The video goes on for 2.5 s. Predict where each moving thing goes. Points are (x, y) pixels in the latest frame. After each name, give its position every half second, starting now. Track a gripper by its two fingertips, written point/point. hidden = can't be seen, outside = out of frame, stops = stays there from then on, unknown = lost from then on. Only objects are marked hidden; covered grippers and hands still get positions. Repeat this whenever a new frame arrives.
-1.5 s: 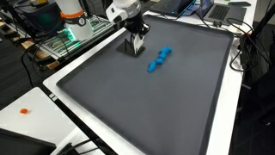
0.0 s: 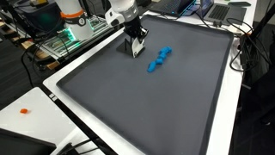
gripper: (140, 42)/(140, 42) (140, 42)/(141, 42) (134, 41)/(144, 43) (127, 33)/(143, 36) (124, 22)/(144, 23) (140, 9)/(161, 4)

